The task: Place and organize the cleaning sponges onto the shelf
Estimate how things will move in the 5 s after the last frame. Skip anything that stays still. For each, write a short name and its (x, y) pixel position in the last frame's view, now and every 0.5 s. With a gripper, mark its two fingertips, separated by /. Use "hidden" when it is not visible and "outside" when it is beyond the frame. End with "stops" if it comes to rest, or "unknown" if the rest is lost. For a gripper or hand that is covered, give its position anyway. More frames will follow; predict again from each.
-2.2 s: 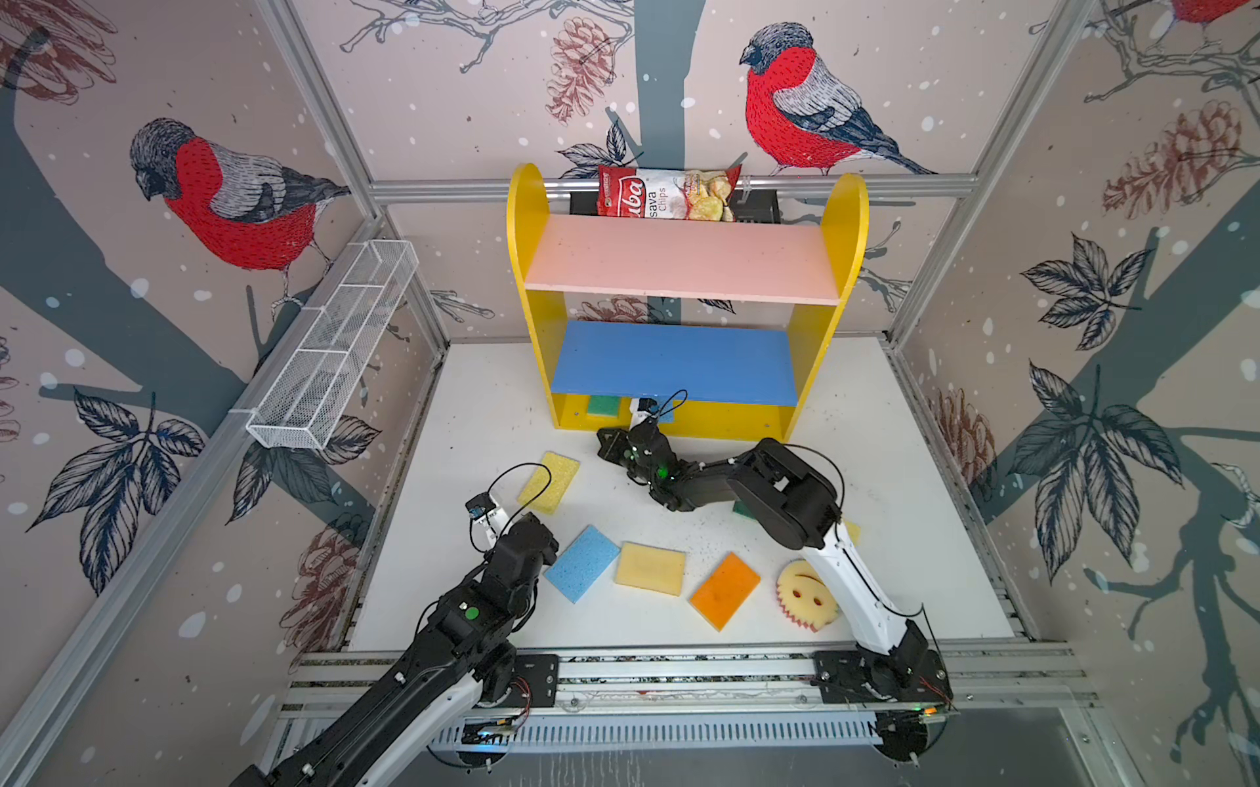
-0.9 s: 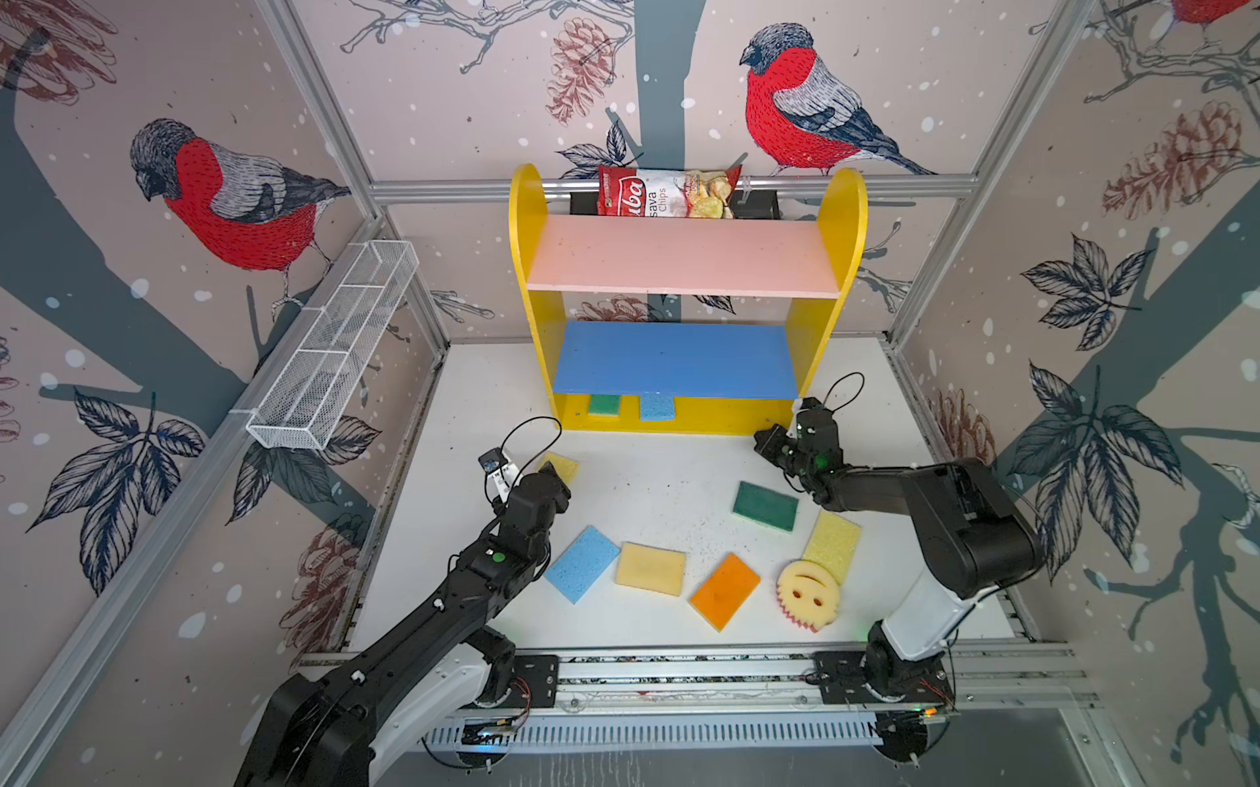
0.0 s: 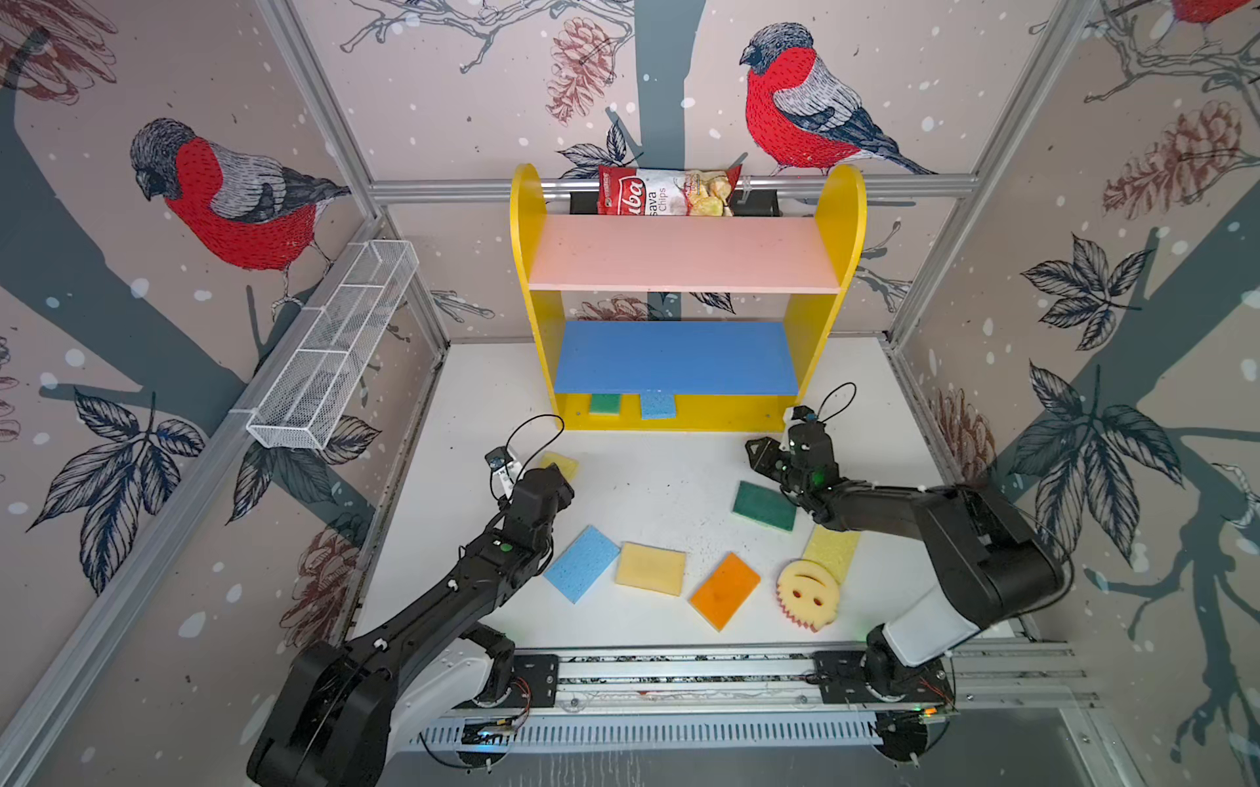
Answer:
light blue sponge: (583, 563) (583, 563) (583, 563) (583, 563) (584, 563) (591, 564) (606, 555) stops
robot's left gripper: (525, 485)/(554, 466) (503, 509)/(530, 487) (515, 501)/(544, 481) (560, 538)/(588, 526) (558, 539)/(587, 530) (577, 537)/(603, 532) (604, 528)/(606, 527) (600, 500)/(602, 500) (568, 508)/(594, 506) (565, 535)/(594, 530) (570, 539)/(598, 534)
robot's right gripper: (746, 444)/(755, 449) (718, 454)/(738, 457) (707, 466)/(725, 466) (668, 461)/(686, 458) (674, 470)/(692, 467) (671, 469)/(690, 465) (676, 475)/(694, 472) (683, 470)/(701, 467) (699, 435)/(700, 436) (686, 425)/(686, 425) (681, 414)/(682, 414)

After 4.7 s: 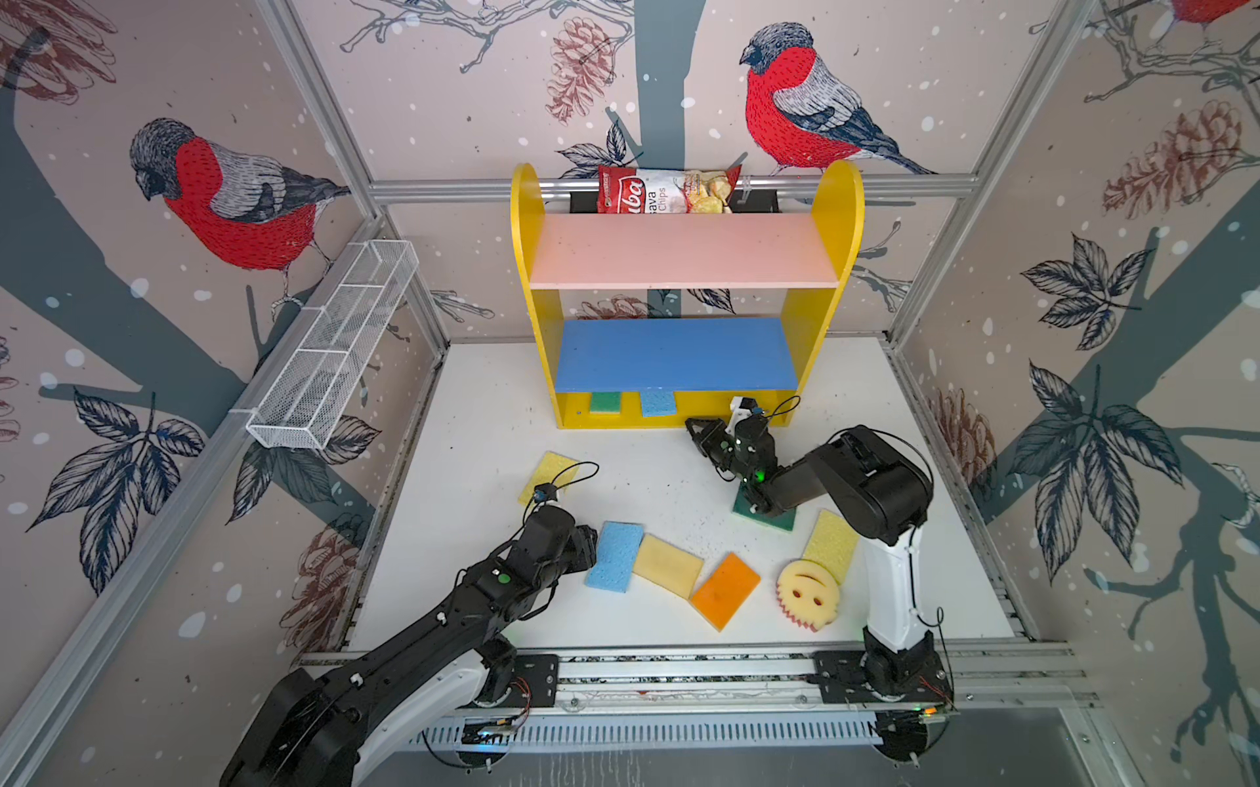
light blue sponge: (614, 557) (614, 557) (614, 557) (614, 557) (614, 557) (614, 557) (614, 557) (615, 556) (630, 539) (627, 488) (616, 486)
robot's left gripper: (568, 540)/(596, 535) (570, 542)/(596, 538) (569, 541)/(595, 537) (568, 541)/(593, 536) (567, 541)/(593, 536) (568, 542)/(597, 537) (581, 543)/(605, 539) (604, 531)/(616, 530) (619, 514)/(621, 514) (609, 462)/(611, 462) (598, 463)/(599, 463)
robot's right gripper: (686, 421)/(686, 422) (684, 410)/(684, 411) (684, 410)/(685, 410) (677, 408)/(678, 409) (675, 409)/(676, 410) (690, 420)/(691, 421) (699, 454)/(699, 455) (725, 462)/(727, 464) (721, 451)/(735, 459) (684, 472)/(703, 471) (629, 515)/(643, 509)

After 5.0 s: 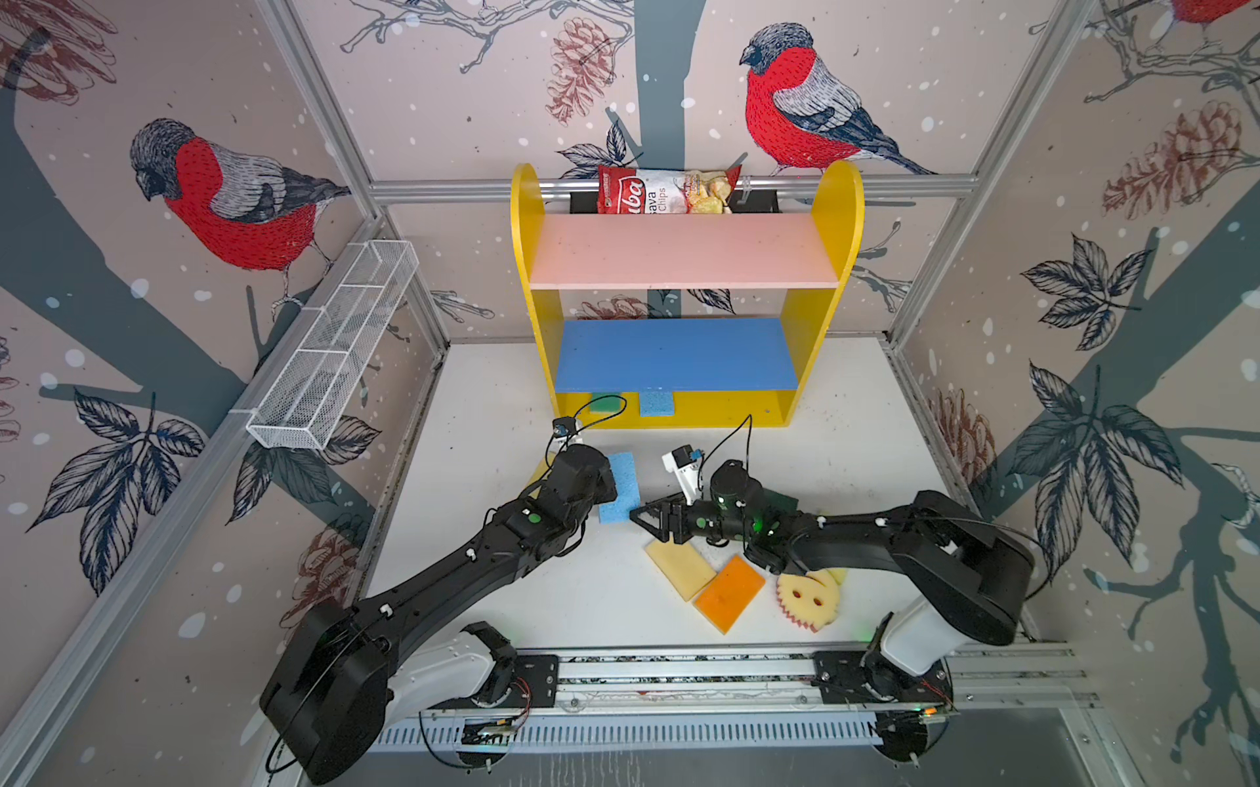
light blue sponge: (616, 486) (612, 484) (677, 439) (698, 427) (714, 416) stops
robot's left gripper: (598, 463)/(599, 463) (595, 462)/(596, 461) (555, 465)/(590, 453) (527, 483)/(563, 466) (525, 488)/(562, 471) (530, 490)/(564, 473) stops
robot's right gripper: (631, 515)/(645, 508) (629, 505)/(629, 505) (685, 461)/(685, 461) (714, 446)/(714, 447) (727, 437)/(728, 437) (729, 430)/(732, 429) (733, 431)/(752, 429) (738, 451)/(739, 451) (732, 460)/(732, 460) (724, 451)/(725, 451) (721, 436)/(721, 436)

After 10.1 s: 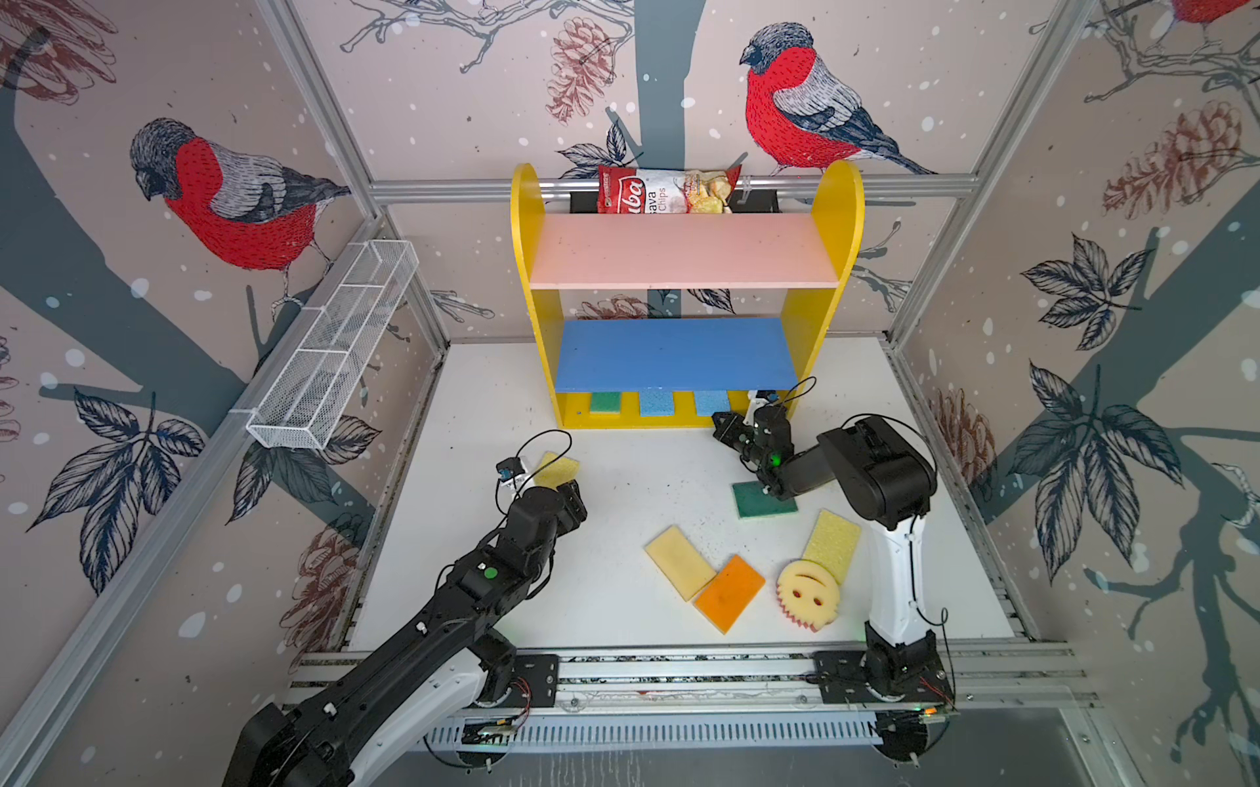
dark green sponge: (764, 498) (764, 498) (764, 498) (764, 498) (764, 498) (764, 498) (744, 504) (724, 509) (710, 512) (682, 489) (657, 467)
robot's left gripper: (542, 499)/(575, 483) (543, 499)/(576, 484) (543, 492)/(576, 477) (523, 498)/(564, 480) (514, 509)/(560, 489) (517, 496)/(559, 474) (540, 488)/(580, 469) (555, 486)/(593, 471) (584, 483)/(618, 472) (581, 484)/(614, 474) (600, 463)/(630, 455)
robot's right gripper: (713, 417)/(714, 417) (712, 415)/(713, 416) (717, 431)/(719, 431) (736, 443)/(757, 451) (776, 458)/(800, 468) (773, 457)/(798, 467) (734, 478)/(756, 484) (682, 452)/(707, 455) (706, 493)/(730, 500) (686, 469)/(687, 469) (650, 438)/(651, 438)

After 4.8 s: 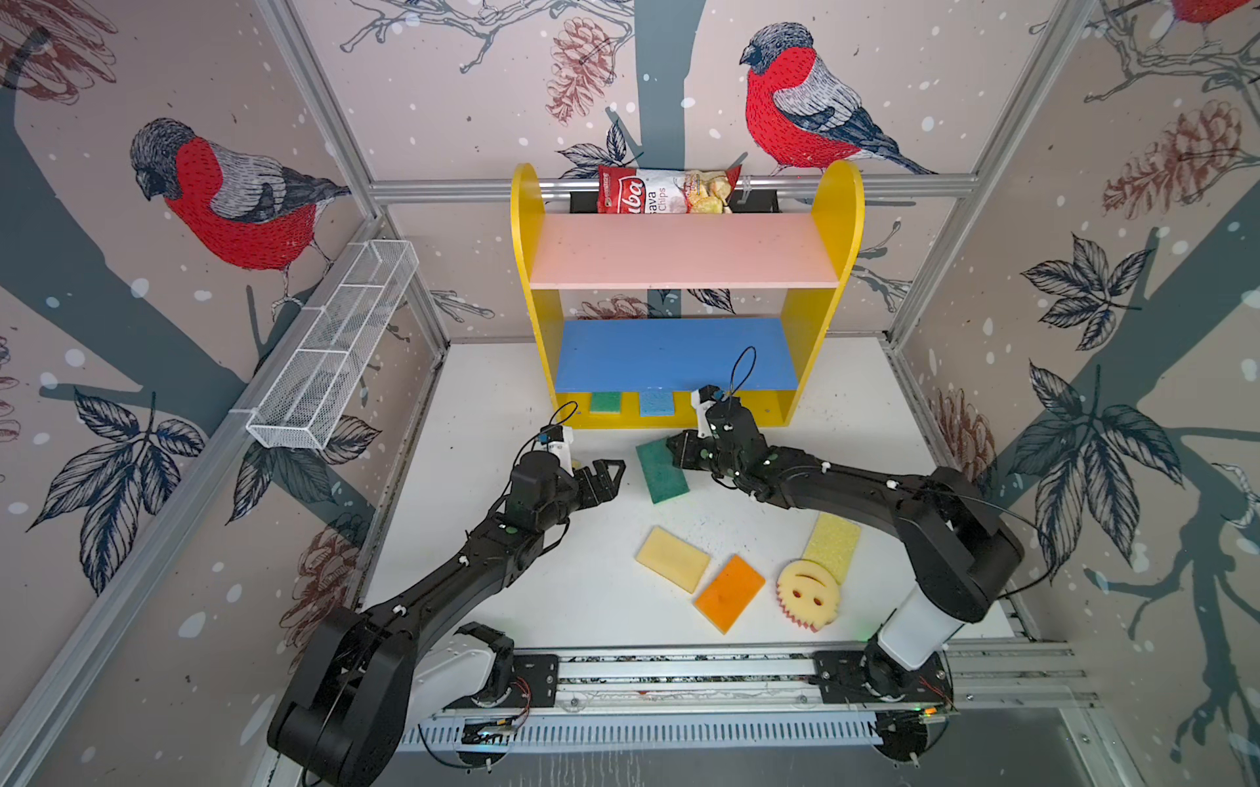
dark green sponge: (664, 468) (646, 465) (634, 460) (627, 454) (621, 448) (620, 401) (613, 367) (601, 358) stops
robot's left gripper: (591, 473)/(624, 465) (610, 463)/(628, 457) (618, 443)/(620, 442) (609, 436)/(611, 435) (608, 438)/(610, 437) (560, 437)/(594, 425) (529, 458)/(569, 444) (515, 475)/(556, 460) (512, 484)/(553, 466) stops
robot's right gripper: (667, 443)/(668, 443) (635, 435)/(636, 435) (648, 431)/(665, 431) (641, 460)/(655, 457) (639, 457)/(640, 457) (635, 413)/(636, 413) (623, 379)/(624, 380) (605, 369)/(607, 370) (604, 367)/(610, 371) (604, 362)/(616, 372) (601, 356)/(623, 372)

